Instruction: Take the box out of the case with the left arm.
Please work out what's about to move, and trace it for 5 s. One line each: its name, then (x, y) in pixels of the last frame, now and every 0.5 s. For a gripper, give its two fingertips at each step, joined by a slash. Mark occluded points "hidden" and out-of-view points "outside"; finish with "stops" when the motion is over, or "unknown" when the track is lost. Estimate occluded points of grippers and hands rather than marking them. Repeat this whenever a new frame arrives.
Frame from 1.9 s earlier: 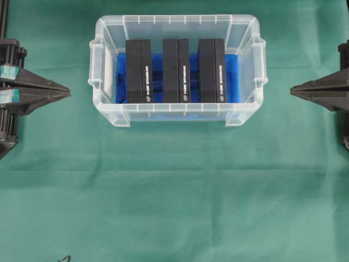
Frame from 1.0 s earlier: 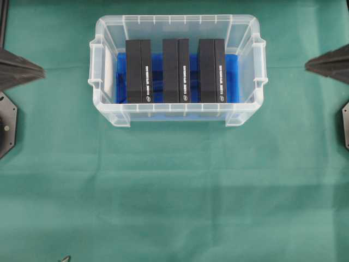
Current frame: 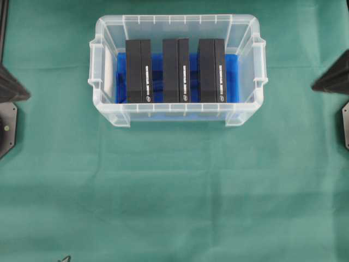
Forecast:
robot's left gripper: (25, 91)/(25, 91) (7, 96)/(7, 97) outside (4, 92)/(4, 92) outside outside outside/(14, 53) outside/(19, 56) outside/(42, 50) (59, 39)/(104, 45) (124, 40)/(169, 47)
robot's right gripper: (317, 92)/(317, 89) outside outside outside outside outside stops

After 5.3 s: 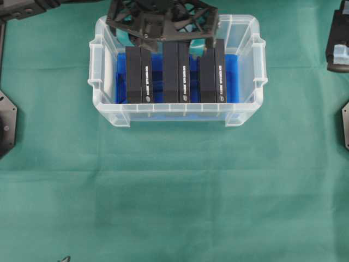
robot's left gripper: (152, 44)/(197, 50) (165, 45)/(210, 51) (165, 45)/(210, 51) (165, 45)/(210, 51) (165, 45)/(210, 50) (163, 54)/(205, 59) (163, 67)/(202, 71) (160, 71)/(197, 74) (160, 74)/(196, 77) (167, 75)/(193, 76) (169, 75)/(192, 75)

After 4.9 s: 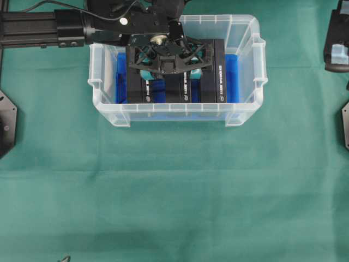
black camera box: (178, 73) (174, 69) (178, 58) (175, 54) (171, 50) (171, 50) (171, 51) (174, 67) (179, 117) (176, 164) (175, 169)
robot's left gripper: (169, 75)/(192, 75) (164, 72)/(188, 72) (167, 49)/(195, 49) (156, 35)/(186, 35) (156, 35)/(186, 35) (156, 35)/(187, 35) (156, 35)/(187, 35) (158, 46)/(189, 46) (165, 106)/(197, 107) (156, 167)/(189, 167) (157, 165)/(190, 165)

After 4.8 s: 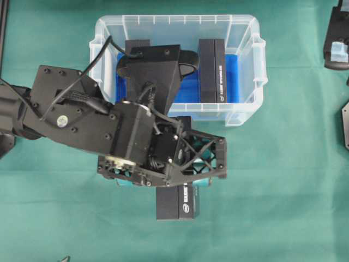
black camera box: (177, 168) (172, 171) (169, 171) (167, 172) (170, 173) stops
robot's left gripper: (158, 166)/(191, 166) (158, 169)/(187, 169) (157, 172)/(182, 172) (156, 172)/(180, 173) (153, 174)/(183, 177) (150, 174)/(189, 176) (156, 170)/(200, 174) (152, 164)/(197, 167) (93, 160)/(138, 165) (28, 150)/(72, 157) (26, 128)/(69, 132)

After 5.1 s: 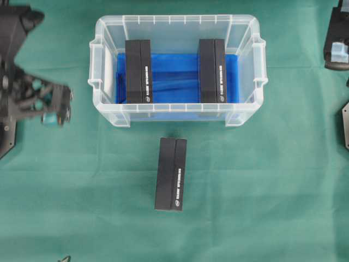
robot's left gripper: (27, 112)/(70, 116) (21, 58)/(64, 59) (21, 54)/(63, 55) (21, 54)/(63, 55) (42, 48)/(85, 49) (108, 43)/(151, 47) (111, 45)/(154, 48) (114, 44)/(157, 47) (117, 47)/(160, 50) (116, 49)/(159, 52) (116, 57)/(157, 61)

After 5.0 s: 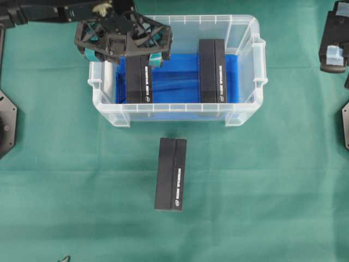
black camera box: (140, 74) (140, 74) (140, 74) (139, 74) (138, 74) (133, 69) (128, 63) (126, 55) stops
robot's left gripper: (116, 57)/(157, 61) (119, 68)/(157, 70) (122, 72)/(159, 75) (125, 75)/(155, 77) (126, 78)/(149, 79) (121, 76)/(144, 77) (116, 57)/(142, 57) (107, 38)/(137, 38) stops

